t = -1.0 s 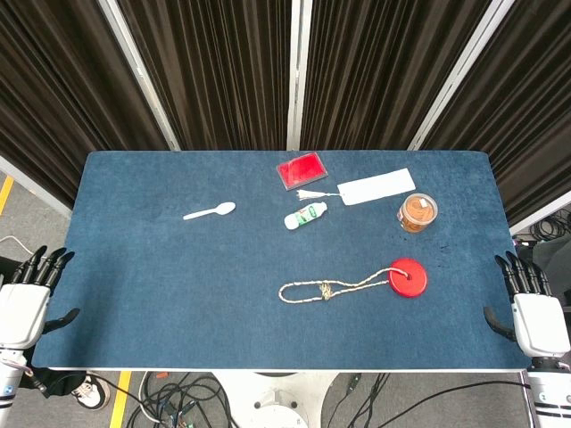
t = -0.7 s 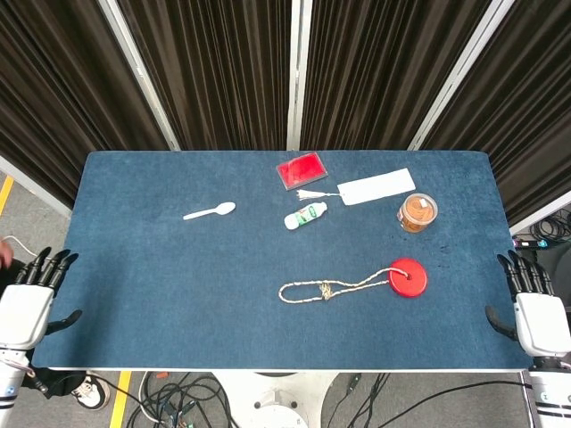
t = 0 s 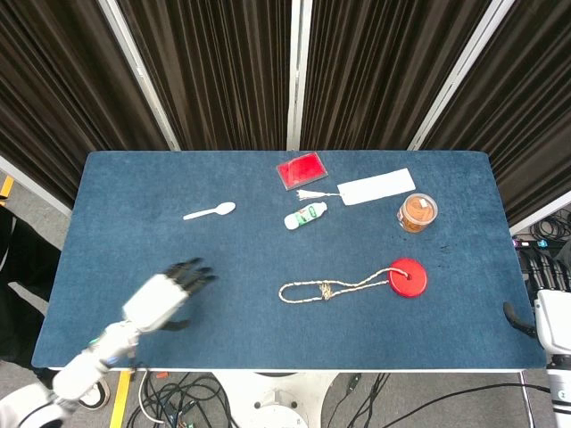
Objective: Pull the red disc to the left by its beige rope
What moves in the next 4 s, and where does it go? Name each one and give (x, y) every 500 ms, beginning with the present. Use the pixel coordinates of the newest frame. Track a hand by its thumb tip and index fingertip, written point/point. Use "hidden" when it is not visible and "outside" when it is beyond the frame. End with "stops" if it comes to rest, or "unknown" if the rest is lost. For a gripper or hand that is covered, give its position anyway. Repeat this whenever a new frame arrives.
red disc: (408, 277) (408, 277) (408, 277) (408, 277) (356, 280) (322, 281) (212, 267) (153, 269) (153, 269)
beige rope: (335, 288) (335, 288) (335, 288) (332, 283) (292, 279) (257, 265) (143, 251) (80, 257) (145, 273)
left robot hand: (189, 323)/(216, 277) (263, 333)/(304, 302) (275, 322)/(306, 300) (255, 309)/(282, 289) (230, 295)/(254, 275) (197, 262)/(204, 250) (91, 243)/(88, 228) (34, 243)/(25, 235) (138, 263)/(136, 250)
right robot hand: (505, 303)/(520, 251) (520, 304)/(540, 252) (528, 305)/(551, 253) (523, 303)/(543, 252) (515, 304)/(535, 252) (510, 303)/(529, 251) (509, 303)/(526, 252) (503, 304)/(520, 252) (503, 305)/(519, 254)

